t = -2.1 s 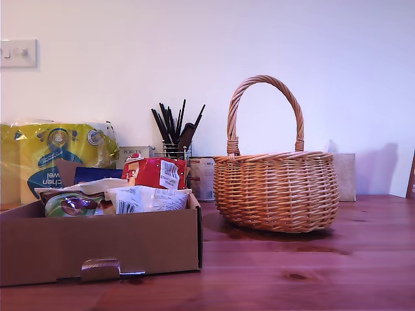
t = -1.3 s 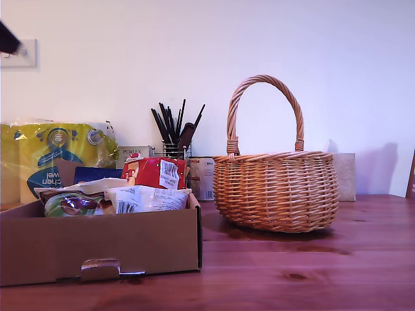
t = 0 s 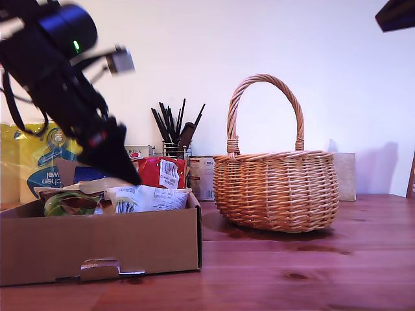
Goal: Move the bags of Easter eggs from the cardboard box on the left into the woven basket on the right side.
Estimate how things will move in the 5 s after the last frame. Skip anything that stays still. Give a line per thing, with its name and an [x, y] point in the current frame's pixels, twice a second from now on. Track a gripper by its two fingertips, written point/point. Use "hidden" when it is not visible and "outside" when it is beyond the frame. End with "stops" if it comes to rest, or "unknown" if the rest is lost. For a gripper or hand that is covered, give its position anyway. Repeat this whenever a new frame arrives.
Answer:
white candy bag: [148, 207] [149, 210] [152, 206] [167, 158] [220, 106] [278, 57] [282, 111] [276, 150] [280, 154] hidden hidden
left gripper: [139, 185]/[141, 180] [131, 219]/[135, 210] [134, 214]/[137, 209] [159, 151]/[162, 147] [210, 100]/[213, 95] [265, 58]/[268, 52] [273, 111]/[277, 105] [267, 153]/[272, 146] [270, 156]/[274, 150] [278, 146]/[262, 137] [268, 104]/[255, 97]
right gripper: [383, 31]/[375, 18] [381, 40]/[372, 26] [382, 44]/[373, 30] [382, 45]/[373, 30] [383, 47]/[374, 34] stops

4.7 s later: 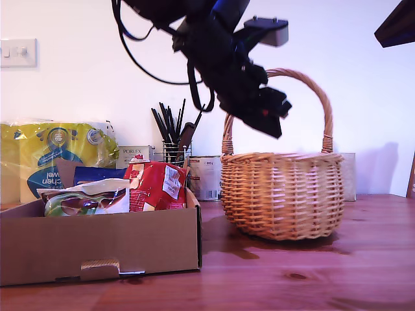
green and white chocolate egg bag: [86, 213] [86, 213] [86, 213] [86, 213] [87, 211] [89, 210] [91, 207] [92, 200] [128, 141] [250, 49] [289, 113]
left gripper: [279, 137]/[263, 129] [261, 81]/[250, 76] [152, 124]/[150, 118] [80, 130]/[83, 126] [85, 164]/[88, 158] [89, 199]/[93, 191] [91, 219]/[96, 212] [92, 212]/[97, 207] [132, 137]/[137, 132] [242, 50]/[245, 45] [281, 113]/[285, 108]

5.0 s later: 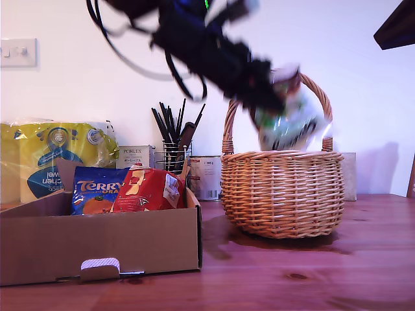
green and white chocolate egg bag: [289, 113] [284, 133] [278, 153] [287, 163] stops
red candy bag: [150, 198] [150, 198] [150, 198] [150, 198] [150, 198] [150, 198] [150, 198] [152, 202] [155, 207] [156, 211] [160, 150]
cardboard box: [101, 230] [101, 230] [101, 230] [101, 230] [101, 230] [101, 230] [101, 230] [104, 231] [107, 231] [110, 232] [111, 232]
left gripper: [281, 113]/[285, 108] [281, 115]/[277, 113] [280, 117]/[269, 118] [277, 117]/[263, 117] [255, 95]/[245, 92] [150, 134]/[143, 133] [143, 163]/[144, 159] [153, 184]/[156, 179] [167, 203]/[170, 197] [172, 216]/[176, 210] [169, 146]/[173, 141]
right gripper: [382, 49]/[373, 36] [382, 49]/[373, 36] [382, 49]/[373, 36] [382, 49]/[373, 36] [382, 49]/[373, 36] [385, 53]/[376, 40] [385, 53]/[376, 40] [384, 54]/[376, 41] [384, 54]/[375, 41] [383, 57]/[374, 44] [382, 60]/[373, 47]

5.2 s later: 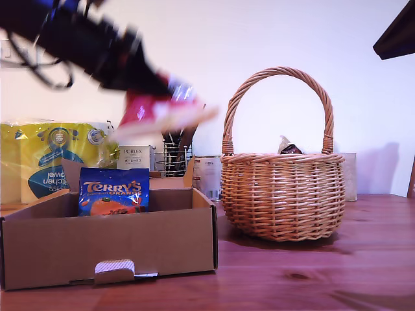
red candy bag: [162, 109] [271, 94] [284, 127] [281, 158] [273, 168] [263, 167] stops
left gripper: [170, 98]/[173, 93] [261, 76]/[265, 69] [269, 111]/[274, 105] [267, 148]/[268, 143] [267, 159]/[251, 155] [262, 135]/[241, 120] [289, 135]/[273, 129] [224, 144]/[213, 137] [134, 127]/[133, 122] [104, 111]/[107, 107] [114, 132]/[116, 128]

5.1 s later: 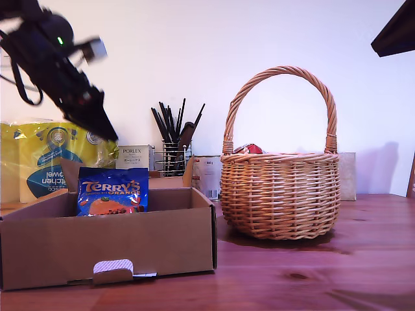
blue Terry's mini eggs bag: [112, 203] [112, 203] [119, 200] [128, 196] [137, 191] [140, 193] [142, 196] [145, 204] [148, 212] [149, 205] [147, 189]
cardboard box: [111, 232] [111, 232] [119, 235] [129, 239] [139, 243] [142, 245] [143, 245] stops
left gripper: [115, 141]/[118, 137] [120, 177]/[123, 172] [124, 177]/[125, 172] [126, 168]/[126, 164] [129, 159]/[127, 155] [142, 180]/[136, 172] [158, 209]/[148, 196] [164, 227]/[155, 212] [168, 242]/[160, 226] [167, 235]/[161, 222] [161, 213]/[159, 206]

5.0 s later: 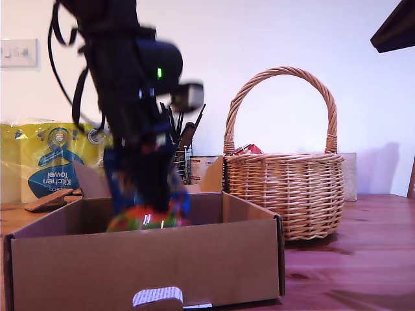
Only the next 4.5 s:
blue Terry's mini eggs bag: [147, 189] [189, 67] [259, 109] [261, 106] [276, 137] [275, 141] stops
bright green candy bag: [148, 224] [219, 101] [288, 126] [286, 121] [289, 155] hidden hidden hidden hidden hidden
left gripper: [161, 213]/[159, 206] [215, 82]/[212, 77] [279, 116]/[273, 111] [277, 108]/[270, 104] [290, 118]/[267, 119] [289, 128]/[268, 126] [260, 61]/[254, 62] [167, 65]/[162, 65] [86, 51]/[88, 46] outside
right gripper: [379, 53]/[370, 40] [379, 52]/[370, 40] [379, 52]/[370, 40] [379, 52]/[370, 40] [377, 51]/[368, 38] [377, 50]/[368, 37] [373, 41]/[366, 30] [384, 24]/[379, 16] outside outside

